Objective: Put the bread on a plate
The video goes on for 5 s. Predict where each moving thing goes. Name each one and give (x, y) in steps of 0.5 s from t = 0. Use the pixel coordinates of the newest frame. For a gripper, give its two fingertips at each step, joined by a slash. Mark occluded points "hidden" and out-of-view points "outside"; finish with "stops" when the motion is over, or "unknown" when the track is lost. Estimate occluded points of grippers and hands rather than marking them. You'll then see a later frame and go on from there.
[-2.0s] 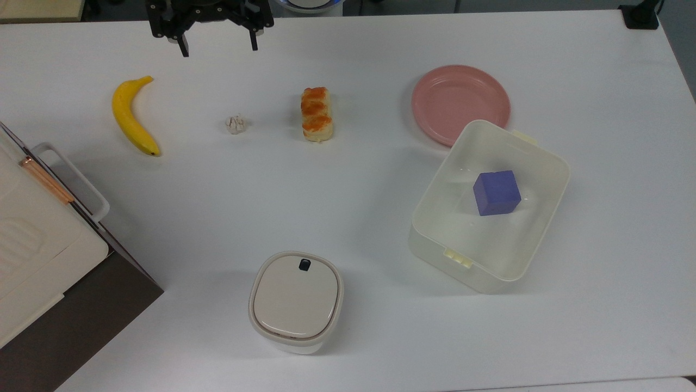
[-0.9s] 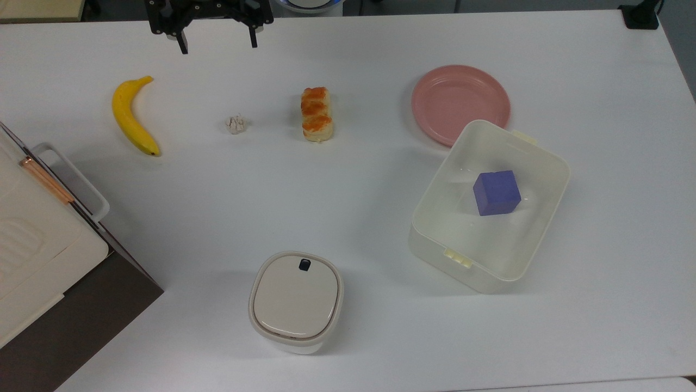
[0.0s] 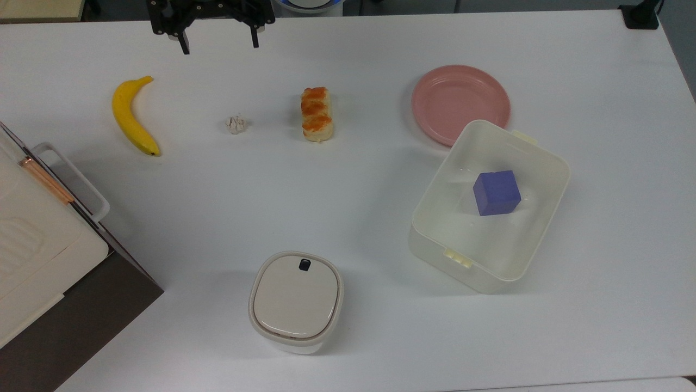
gripper: (189, 49)/(252, 43) (189, 49)/(252, 43) (190, 50)/(253, 43) (190, 50)/(253, 43) (191, 50)/(254, 43) (210, 39)/(269, 30) (236, 44)/(290, 29) (251, 59)/(301, 42) (267, 69)/(317, 54) (293, 76)/(340, 63) (295, 87)/(340, 75)

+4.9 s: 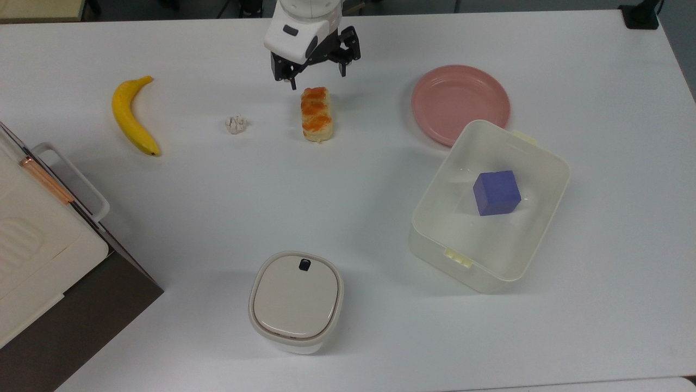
golden bread roll: (316, 114) (316, 114) (316, 114) (316, 114) (316, 114) (314, 116) (314, 113) (313, 102) (311, 89) (358, 84) (410, 70)
gripper: (295, 86)/(340, 74) (295, 92)/(339, 80) (295, 107)/(337, 96) (295, 114)/(336, 102) (294, 118)/(335, 105) (301, 124)/(322, 116) (307, 123)/(316, 119) (308, 108)/(315, 106) (304, 96)/(311, 93) (348, 92)/(355, 89) (403, 78)/(410, 74)

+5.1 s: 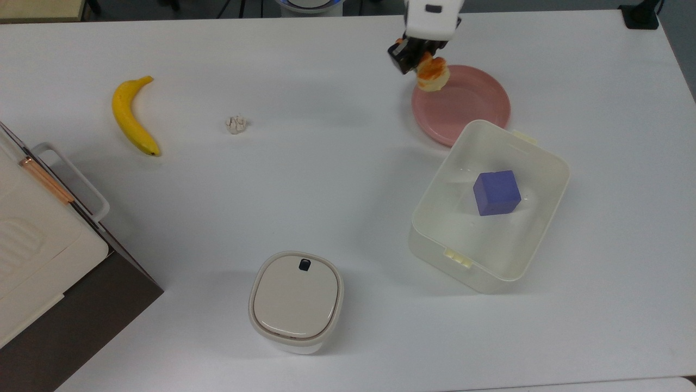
golden bread roll: (425, 64) (460, 48) (460, 59) (455, 75) (455, 84) (459, 91) (468, 86) stops
gripper: (416, 71)/(422, 67) (454, 55)/(459, 51) (453, 66)/(459, 61) (448, 82)/(453, 78) (447, 87)/(453, 82) (439, 92)/(470, 68) (440, 92)/(471, 68) (436, 80)/(474, 58) (398, 82)/(445, 66) (321, 93)/(375, 86) (246, 88)/(303, 88)

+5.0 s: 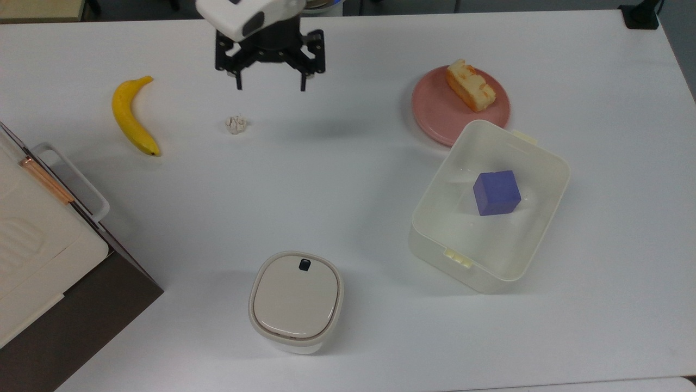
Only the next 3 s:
gripper: (242, 85)/(300, 86) (213, 41)/(276, 43) (177, 24)/(241, 27) (186, 25)/(249, 25) (211, 27)/(274, 27) (210, 27)/(273, 28) (217, 22)/(278, 22)

